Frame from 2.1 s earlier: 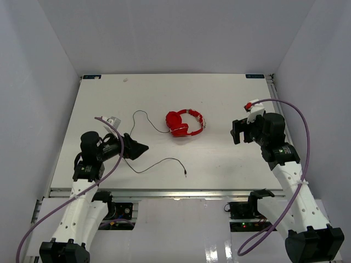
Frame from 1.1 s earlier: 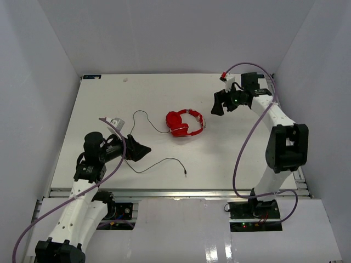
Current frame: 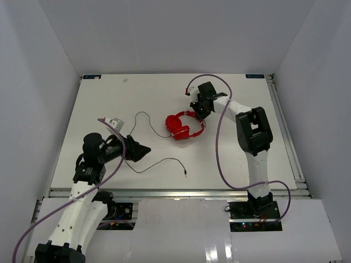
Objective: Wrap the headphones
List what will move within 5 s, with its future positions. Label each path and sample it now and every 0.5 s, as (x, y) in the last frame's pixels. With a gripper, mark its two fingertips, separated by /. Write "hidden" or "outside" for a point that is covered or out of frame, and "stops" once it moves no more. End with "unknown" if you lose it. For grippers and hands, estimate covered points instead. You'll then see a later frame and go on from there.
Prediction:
red headphones: (184, 125) (197, 127) (209, 122) (214, 118) (220, 111) (221, 112) (220, 117) (220, 128) (210, 145) (204, 149) (201, 142)
black headphone cable: (151, 146) (155, 150) (160, 155) (165, 157) (169, 156) (170, 157) (169, 160) (164, 159) (164, 157) (166, 154) (175, 155)
robot's left gripper: (139, 143)/(150, 148) (142, 138)/(152, 145) (166, 136)/(175, 155) (172, 145)/(180, 164) (164, 144)/(173, 158) (173, 147)/(173, 147) (181, 161)/(181, 161) (173, 147)/(173, 147) (176, 148)/(176, 148) (180, 136)/(180, 136) (191, 142)/(191, 142)
robot's right gripper: (198, 118)/(199, 118) (213, 114)/(213, 113) (222, 108)/(223, 107) (225, 102)/(226, 101) (231, 92)/(232, 91) (232, 93)/(233, 93) (230, 101)/(231, 101) (232, 107)/(233, 106) (223, 124)/(224, 123) (216, 130)/(217, 129) (214, 120)/(215, 119)

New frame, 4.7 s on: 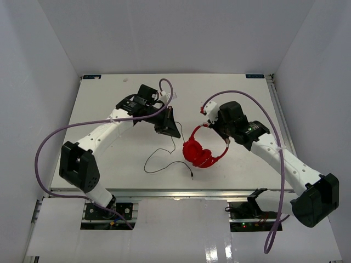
red headphones: (205, 147) (198, 137) (196, 138) (195, 136) (192, 127) (195, 120) (200, 111) (202, 109) (205, 113) (206, 118) (207, 120)
black headphone cable: (169, 152) (180, 156) (182, 153) (178, 151) (178, 152) (183, 151) (189, 149) (191, 149) (194, 149) (197, 150) (197, 151)
robot's left gripper: (181, 137)/(181, 137) (194, 137)/(194, 137) (181, 122)/(181, 122) (187, 120)/(187, 120) (196, 129)/(196, 129) (208, 139)/(210, 138) (202, 152)/(210, 158) (190, 151)/(198, 159) (185, 151)/(190, 158) (187, 151)/(193, 160) (194, 154)/(194, 154)
robot's right gripper: (218, 128)/(219, 127) (212, 119)/(213, 118) (213, 117)/(214, 116) (211, 121)/(212, 120) (209, 113)/(210, 112) (215, 109)/(216, 109) (218, 104)/(219, 104) (220, 103)/(221, 102) (219, 103)/(220, 102) (218, 104)/(219, 103) (218, 105)/(218, 105)

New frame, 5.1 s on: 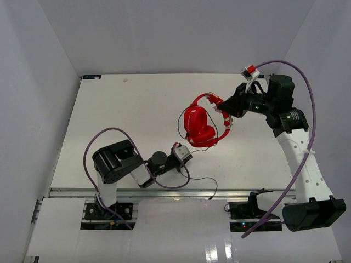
red headphones: (207, 121) (211, 134) (215, 147) (213, 141) (199, 125) (197, 115) (199, 110) (199, 114) (199, 119) (208, 141) (214, 148)
black headphone cable: (197, 152) (196, 156) (193, 154) (192, 154) (189, 142) (192, 130) (196, 126) (195, 130) (193, 132) (197, 148) (201, 146)
robot's left gripper: (193, 156)/(193, 156) (183, 150)/(183, 150) (184, 132)/(184, 132) (187, 135)/(187, 135) (199, 128)/(199, 128) (208, 139)/(213, 140) (190, 153)/(199, 162) (187, 152)/(196, 164) (196, 154)/(196, 155) (182, 149)/(182, 149) (183, 130)/(183, 130)
robot's right gripper: (218, 105)/(219, 105) (221, 115)/(222, 114) (226, 126)/(227, 124) (228, 122)/(229, 121) (216, 111)/(217, 110) (218, 105)/(219, 105) (218, 101)/(220, 101) (215, 104)/(216, 104) (214, 107)/(215, 106) (218, 118)/(218, 117) (224, 127)/(225, 126)

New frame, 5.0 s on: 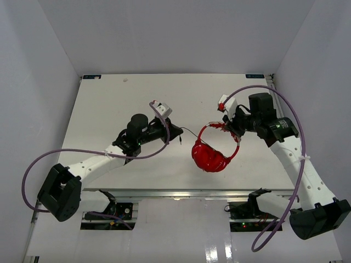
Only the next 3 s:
red headphones: (214, 148) (211, 140) (203, 136) (193, 131) (178, 130) (174, 134) (174, 134)
black headphone cable: (201, 146) (201, 146) (197, 142) (189, 136) (174, 135) (171, 136) (172, 136)
robot's left gripper: (183, 130)/(183, 130) (195, 143)/(195, 143) (204, 137)/(204, 137) (198, 131)/(198, 131) (179, 129)/(180, 129) (174, 130)/(184, 129) (162, 121)/(174, 127)
robot's right gripper: (224, 127)/(225, 126) (224, 121)/(225, 120) (219, 121)/(221, 120) (212, 122)/(213, 121) (194, 123)/(196, 123) (191, 120)/(205, 113) (217, 120)/(234, 111)

